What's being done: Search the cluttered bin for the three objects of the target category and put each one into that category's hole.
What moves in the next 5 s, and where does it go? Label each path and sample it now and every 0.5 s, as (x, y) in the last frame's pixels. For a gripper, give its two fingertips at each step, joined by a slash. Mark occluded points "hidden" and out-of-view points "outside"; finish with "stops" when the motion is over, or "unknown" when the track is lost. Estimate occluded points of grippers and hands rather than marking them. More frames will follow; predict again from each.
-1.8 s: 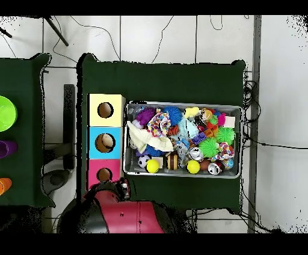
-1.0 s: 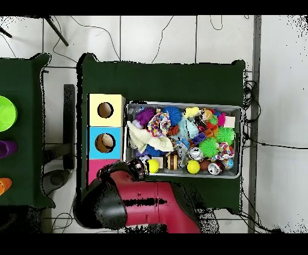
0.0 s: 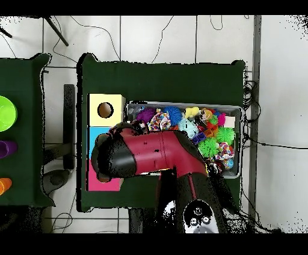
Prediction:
gripper: (129, 125)/(140, 121) (135, 112)/(146, 108) (141, 109)/(151, 106) (141, 108)/(152, 104) (144, 104)/(155, 99) (149, 101)/(159, 97) (154, 97)/(164, 92) (159, 96)/(169, 91) (162, 97)/(172, 92) (160, 96)/(169, 91) (158, 96)/(167, 91)

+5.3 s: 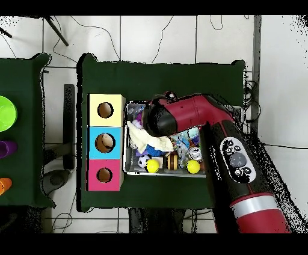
gripper: (157, 98)/(166, 93) (158, 101)/(167, 97) (159, 104)/(168, 100) (162, 108)/(171, 103) (166, 110)/(174, 106) (169, 112)/(178, 107) (169, 114)/(178, 110) (165, 118)/(174, 114) (163, 125)/(172, 122) (162, 134)/(171, 130) (161, 137)/(169, 134)

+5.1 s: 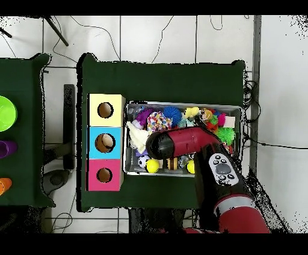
multicoloured dotted cloth: (159, 125) (158, 125) (157, 126) (156, 127) (154, 126) (147, 121) (144, 119) (146, 115) (144, 111) (141, 106) (136, 102)
gripper: (161, 137)/(169, 134) (157, 138)/(165, 135) (154, 138)/(160, 136) (155, 136)/(155, 136) (154, 134)/(154, 134) (146, 130)/(146, 130) (145, 129)/(145, 129) (147, 125)/(147, 125) (147, 122)/(147, 122) (144, 118)/(144, 118) (138, 113)/(138, 113)

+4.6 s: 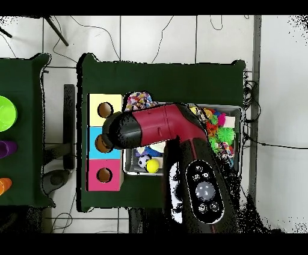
multicoloured dotted cloth: (140, 105) (135, 102) (131, 101) (130, 103) (124, 108) (115, 112) (109, 114) (108, 115) (107, 112) (105, 107) (103, 101)
gripper: (142, 117)/(142, 117) (137, 113)/(137, 113) (134, 113)/(134, 113) (133, 115)/(133, 115) (129, 121)/(129, 121) (120, 125)/(120, 125) (114, 127)/(114, 127) (112, 129)/(112, 129) (110, 126)/(110, 126) (108, 121)/(108, 121) (107, 114)/(107, 114)

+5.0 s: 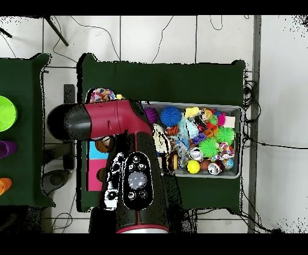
multicoloured dotted cloth: (103, 101) (102, 95) (101, 89) (101, 84) (105, 81) (109, 79) (112, 80) (115, 85) (120, 90) (122, 96) (120, 102)
gripper: (107, 115)/(107, 115) (106, 109)/(106, 109) (104, 100)/(104, 100) (103, 94)/(103, 94) (105, 91)/(105, 91) (111, 88)/(111, 88) (114, 88)/(114, 88) (116, 92)/(116, 92) (121, 96)/(121, 96) (124, 102)/(124, 102) (122, 108)/(122, 108)

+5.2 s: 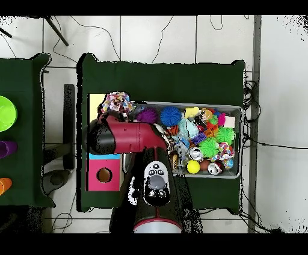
multicoloured dotted cloth: (117, 104) (114, 106) (113, 106) (112, 105) (109, 104) (102, 102) (101, 102) (102, 104) (101, 105) (102, 106) (103, 107)
gripper: (118, 112)/(118, 112) (116, 113)/(116, 113) (115, 113)/(115, 113) (114, 113)/(114, 113) (111, 112)/(111, 112) (102, 109)/(102, 109) (101, 109)/(101, 109) (102, 111)/(102, 111) (102, 111)/(102, 111) (102, 112)/(102, 112) (104, 113)/(104, 113)

